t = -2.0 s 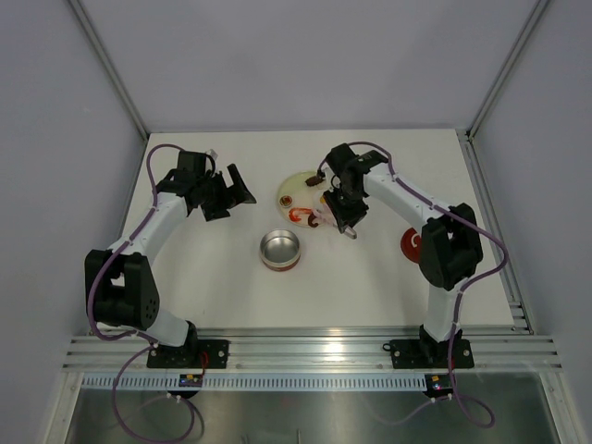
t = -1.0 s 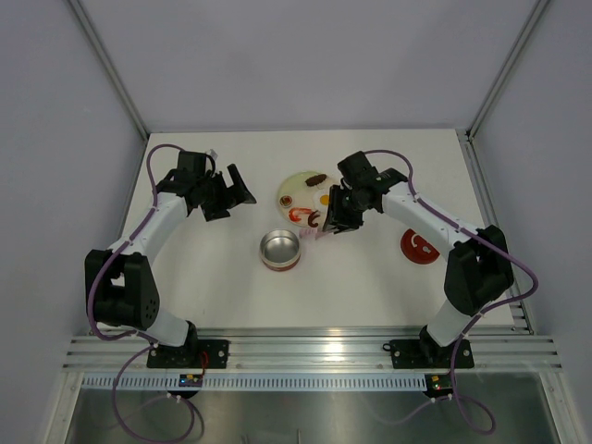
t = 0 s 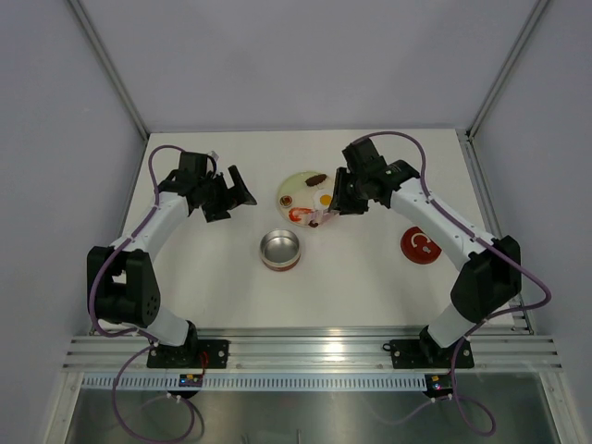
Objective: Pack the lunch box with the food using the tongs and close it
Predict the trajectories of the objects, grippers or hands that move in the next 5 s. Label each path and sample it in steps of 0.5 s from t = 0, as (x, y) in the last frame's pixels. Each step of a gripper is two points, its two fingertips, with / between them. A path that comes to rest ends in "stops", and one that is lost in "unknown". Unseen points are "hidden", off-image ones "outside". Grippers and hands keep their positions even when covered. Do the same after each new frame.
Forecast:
pink-tipped metal tongs: (331, 213) (330, 212) (329, 212) (329, 212) (329, 211) (311, 225) (292, 245) (293, 244) (297, 235) (317, 210) (348, 188)
curved dark red sausage: (314, 219) (314, 219) (314, 219) (314, 219) (313, 216) (295, 232) (276, 254) stops
robot's right gripper: (331, 210)/(340, 211) (327, 210)/(336, 211) (323, 213)/(331, 214) (324, 213)/(330, 214) (329, 207)/(335, 208) (309, 226)/(315, 226) (294, 249)/(299, 248) (293, 248)/(299, 247) (295, 245)/(301, 243) (310, 213)/(315, 212) (349, 184)/(354, 185)

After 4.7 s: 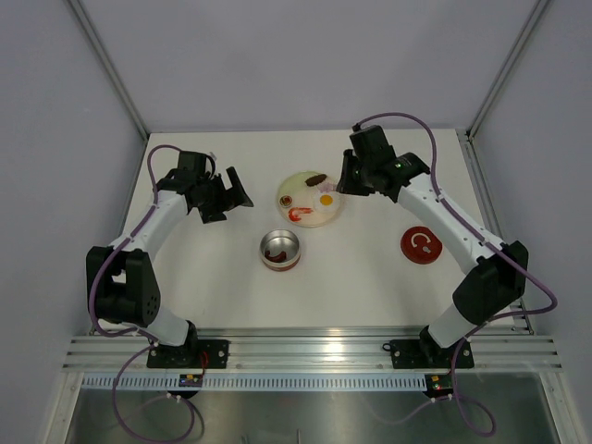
pink-tipped metal tongs: (342, 187) (354, 189) (357, 189) (355, 190) (352, 195) (352, 202) (350, 199) (352, 203) (350, 198) (344, 189) (336, 186)
robot's right gripper: (339, 189)/(345, 189) (353, 186)/(358, 187) (352, 191)/(357, 191) (347, 187)/(353, 188) (346, 198)/(352, 198) (341, 209)/(346, 210) (345, 203)/(350, 204) (345, 207)/(351, 208) (345, 210)/(351, 212) (335, 189)/(342, 191) (330, 185)/(337, 188)

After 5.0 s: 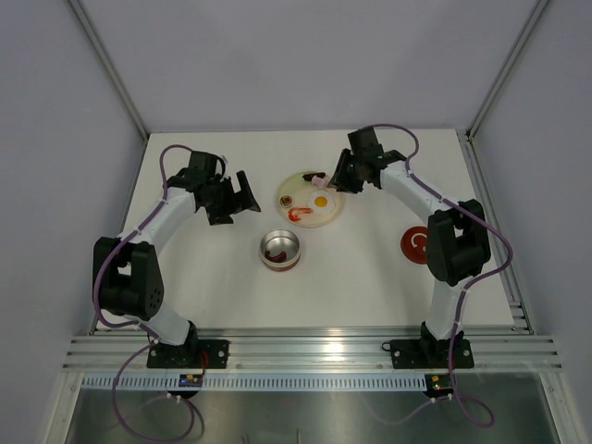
pink-tipped metal tongs: (336, 186) (337, 181) (334, 177) (332, 178) (336, 180) (362, 204) (381, 236) (372, 240) (370, 237) (367, 232) (363, 229)
robot's right gripper: (330, 185)/(337, 188) (333, 182)/(338, 185) (327, 166)/(332, 168) (327, 180)/(331, 181) (316, 190)/(321, 192) (375, 201)/(381, 202) (374, 239)/(380, 241) (360, 251)/(373, 255) (359, 247)/(375, 251) (359, 240)/(369, 242) (350, 234)/(365, 237)

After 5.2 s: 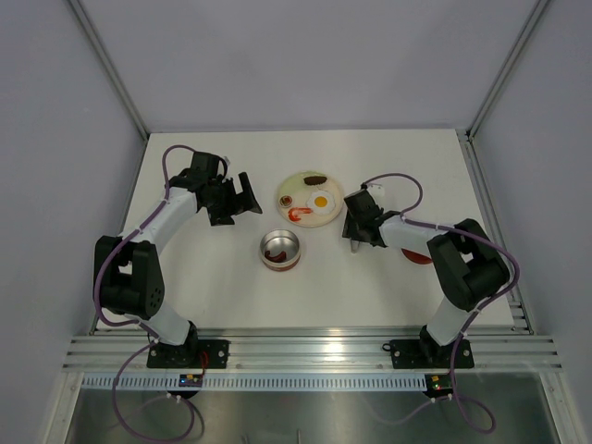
pink-tipped metal tongs: (361, 228) (366, 236) (349, 196) (333, 187) (335, 189) (335, 199) (336, 197) (334, 188) (332, 193) (326, 204) (327, 199)
robot's right gripper: (349, 232)/(364, 235) (362, 238)/(364, 239) (351, 202)/(353, 202) (334, 193)/(336, 193) (336, 195)/(338, 195) (336, 208)/(337, 208) (331, 207)/(333, 207) (334, 187)/(335, 187) (333, 200)/(334, 200) (327, 210)/(329, 210) (329, 205)/(330, 205)

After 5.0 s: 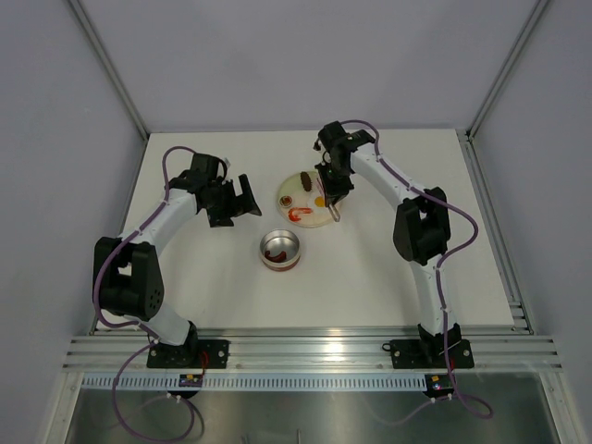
pink-tipped metal tongs: (327, 199) (327, 197) (319, 193) (316, 195) (315, 196) (314, 193) (316, 192) (319, 202) (301, 248) (296, 259) (295, 259)
dark brown oblong food piece: (306, 181) (306, 181) (306, 181) (307, 181) (306, 181) (305, 180) (309, 183) (309, 186) (287, 230) (281, 242) (281, 242)
robot's right gripper: (329, 205)/(331, 204) (325, 203)/(332, 201) (320, 201)/(327, 199) (314, 203)/(323, 202) (314, 204)/(323, 203) (312, 201)/(320, 200) (316, 201)/(323, 201) (319, 204)/(326, 203) (302, 262)/(309, 259) stops

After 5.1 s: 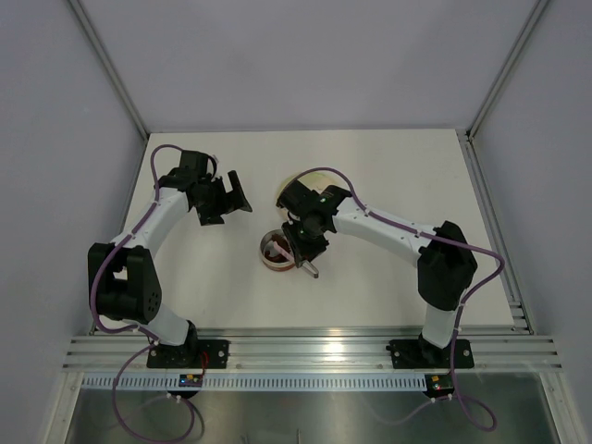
pink-tipped metal tongs: (295, 259) (294, 257) (294, 245) (327, 224) (380, 199) (385, 196) stops
round red lid: hidden hidden hidden hidden (421, 245) (421, 245) (421, 245) (419, 246) (400, 250) (362, 259) (356, 260)
robot's right gripper: (299, 264)/(306, 261) (296, 263)/(305, 259) (297, 253)/(300, 252) (312, 232)/(314, 231) (377, 205)/(380, 205) (376, 194)/(399, 198) (404, 224)/(420, 230) (399, 237)/(407, 241) (390, 241)/(391, 241) (343, 253)/(344, 253) (338, 250)/(352, 250)

